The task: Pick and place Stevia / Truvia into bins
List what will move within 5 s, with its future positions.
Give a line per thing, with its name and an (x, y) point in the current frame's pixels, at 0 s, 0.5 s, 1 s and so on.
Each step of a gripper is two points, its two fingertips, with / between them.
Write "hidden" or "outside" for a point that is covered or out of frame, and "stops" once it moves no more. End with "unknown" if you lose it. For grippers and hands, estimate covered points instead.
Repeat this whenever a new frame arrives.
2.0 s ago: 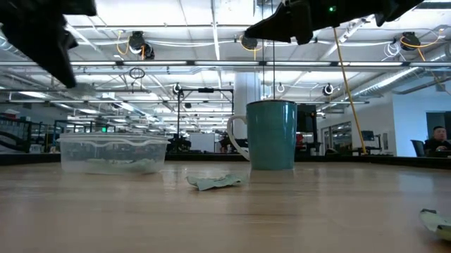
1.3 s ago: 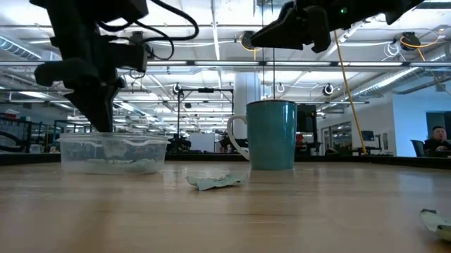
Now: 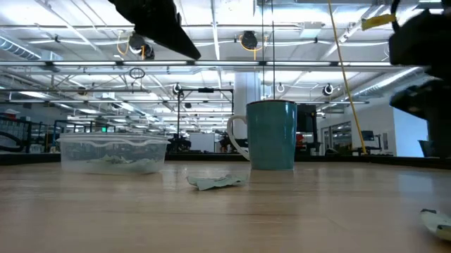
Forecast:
pale green sweetener packet: (110, 160) (110, 160) (110, 160) (110, 160) (110, 160) (110, 160) (110, 160) (110, 160) (110, 160) (110, 160) (121, 160)
pale green sweetener packet: hidden hidden hidden hidden hidden hidden (155, 101) (97, 181) stops
robot's left gripper: (200, 57)/(199, 55) (201, 59)/(200, 59) (202, 64)/(201, 63) (198, 67)/(198, 67) (198, 68)/(198, 67) (194, 62)/(194, 62) (163, 45)/(164, 46) (148, 57)/(148, 57) (126, 71)/(121, 66) (82, 130)/(74, 124) (76, 164)/(62, 156)
robot's right gripper: outside/(444, 153) outside outside outside outside (317, 92)/(317, 92) (168, 54)/(168, 54) (146, 95)/(146, 95) (173, 49)/(175, 48) (236, 33)/(235, 34) (247, 25)/(245, 26)

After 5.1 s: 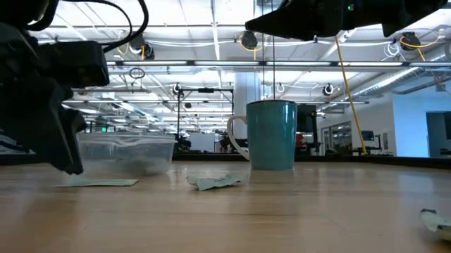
pale green sweetener packet: (97, 181) (97, 181) (96, 163) (93, 116) (120, 124) (115, 151) (123, 160) stops
pale green sweetener packet: (215, 182) (215, 182) (215, 182) (215, 182) (215, 182) (215, 182) (215, 182) (215, 182) (215, 182) (212, 182) (195, 172)
robot's left gripper: (77, 172)/(64, 166) (80, 176)/(73, 171) (68, 190)/(62, 190) (86, 103)/(86, 103) (111, 117)/(111, 117) (107, 131)/(106, 132) (138, 117)/(137, 117) (180, 68)/(179, 68) stops
robot's right gripper: (247, 25)/(245, 26) (247, 25)/(245, 26) (247, 25)/(245, 26) (247, 26)/(245, 27) (247, 25)/(245, 26) (247, 25)/(245, 26) (250, 2)/(244, 7) (255, 80)/(236, 82) (225, 144)/(217, 145) (234, 180)/(227, 177) (225, 186)/(221, 184)

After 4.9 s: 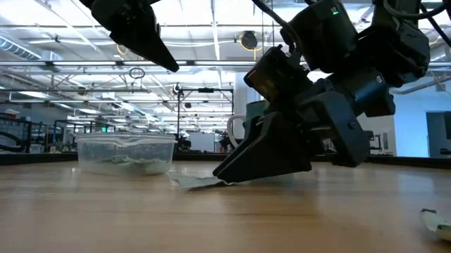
pale green sweetener packet: (198, 181) (184, 135) (162, 114) (141, 133) (143, 149) (144, 153) stops
pale green sweetener packet: (440, 224) (440, 224) (440, 224) (440, 224) (440, 224) (440, 224) (440, 224) (440, 224) (431, 219) (420, 213) (234, 102)
robot's left gripper: (178, 69)/(178, 68) (179, 68)/(178, 68) (165, 23)/(166, 22) (157, 25)/(159, 25) (156, 26)/(158, 26) (153, 36)/(154, 36) (152, 45)/(153, 43) (152, 44)/(154, 41) (152, 44)/(153, 41) (152, 43)/(154, 41) (150, 34)/(151, 33)
robot's right gripper: (227, 189)/(222, 185) (210, 163)/(210, 163) (167, 70)/(167, 70) (150, 112)/(150, 112) (147, 112)/(149, 112) (232, 68)/(219, 69) outside/(418, 59) outside/(358, 175) outside/(388, 217) (422, 212)/(418, 211) (201, 85)/(201, 85)

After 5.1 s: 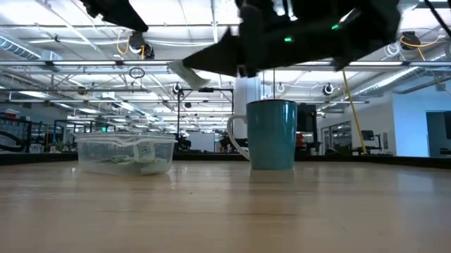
pale green sweetener packet: (188, 74) (137, 99) (137, 122) (136, 145) (136, 159) stops
robot's left gripper: (147, 31)/(149, 31) (144, 32)/(146, 33) (144, 34)/(146, 34) (127, 39)/(128, 40) (92, 27)/(91, 23) (101, 28)/(101, 24) (89, 24)/(88, 19) (100, 46)/(99, 42) (99, 61)/(95, 57) (94, 46)/(87, 42) (92, 45)/(85, 41)
robot's right gripper: (186, 65)/(186, 65) (139, 88)/(139, 88) (136, 96)/(141, 97) (200, 34)/(202, 33) (300, 17)/(300, 20) (334, 36)/(332, 40) (351, 46)/(349, 50) (353, 56)/(350, 61) stops

